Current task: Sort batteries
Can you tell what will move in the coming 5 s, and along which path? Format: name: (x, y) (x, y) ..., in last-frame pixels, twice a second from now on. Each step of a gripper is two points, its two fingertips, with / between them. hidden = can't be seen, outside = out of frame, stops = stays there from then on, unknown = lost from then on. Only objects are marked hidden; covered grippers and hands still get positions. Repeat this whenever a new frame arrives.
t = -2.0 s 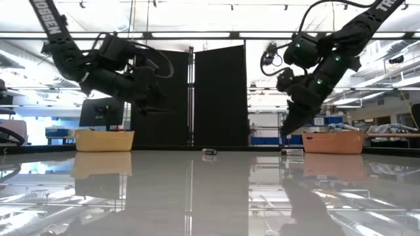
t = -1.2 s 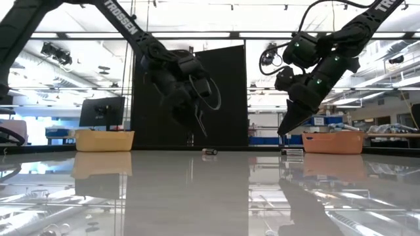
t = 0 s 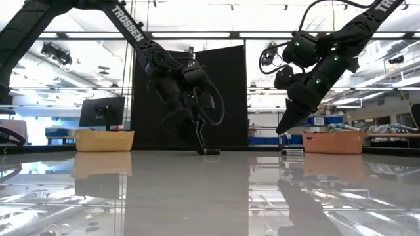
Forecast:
black and copper battery: (211, 151) (217, 136) (216, 94) (219, 60) (225, 49) (228, 47) (245, 41) (308, 77) (403, 83) hidden hidden
robot's left gripper: (206, 154)/(204, 155) (209, 146)/(208, 146) (216, 100)/(216, 99) (218, 68)/(218, 67) (226, 55)/(226, 53) (229, 55)/(229, 53) (229, 62)/(228, 56) (225, 69)/(226, 64) stops
robot's right gripper: (278, 132)/(278, 132) (274, 130)/(275, 130) (253, 101)/(253, 102) (229, 51)/(229, 58) (225, 38)/(226, 47) (225, 37)/(225, 40) (237, 28)/(237, 30) (286, 72)/(287, 75) outside outside outside

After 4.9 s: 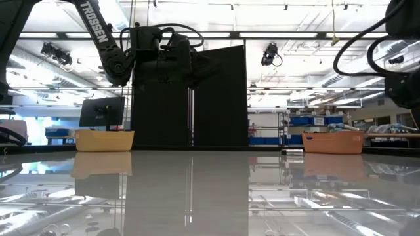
black and silver battery: (292, 152) (292, 152) (292, 152) (292, 152) (292, 152) (296, 146) (303, 135) hidden hidden hidden hidden
robot's left gripper: (225, 69)/(226, 65) (225, 69)/(226, 64) (223, 57)/(223, 52) (194, 69)/(194, 68) (173, 69)/(173, 68) (171, 75)/(171, 75) (171, 77)/(171, 77) (172, 81)/(172, 81) stops
robot's right gripper: outside outside outside (295, 108)/(296, 109) (290, 141)/(290, 141) (290, 154)/(290, 154) (289, 143)/(290, 142) (316, 130)/(319, 129) (322, 139)/(325, 138) (321, 150)/(325, 149) (316, 144)/(326, 143)

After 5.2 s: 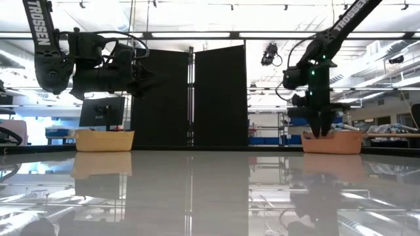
orange basket: (332, 142) (325, 142) (317, 142) (310, 142) stops
robot's left gripper: (172, 81)/(172, 81) (172, 81)/(172, 81) (172, 81)/(172, 81) (172, 81)/(172, 81) (172, 81)/(172, 81) (171, 82)/(172, 81) (172, 80)/(172, 80) (168, 76)/(168, 76) (147, 77)/(147, 77) (141, 70)/(141, 70) (120, 71)/(120, 71)
robot's right gripper: (317, 137)/(324, 136) (298, 138)/(298, 138) (304, 128)/(304, 128) (286, 107)/(286, 107) (271, 95)/(271, 95) (262, 74)/(262, 74) (290, 82)/(290, 82) (298, 84)/(298, 84) (298, 87)/(298, 87) stops

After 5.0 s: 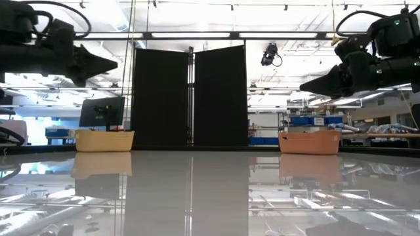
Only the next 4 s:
robot's left gripper: (121, 70)/(121, 70) (119, 74)/(120, 74) (117, 74)/(117, 74) (120, 83)/(120, 83) stops
robot's right gripper: (300, 87)/(300, 87) (302, 85)/(302, 85) (314, 78)/(314, 79) (319, 75)/(319, 76) stops

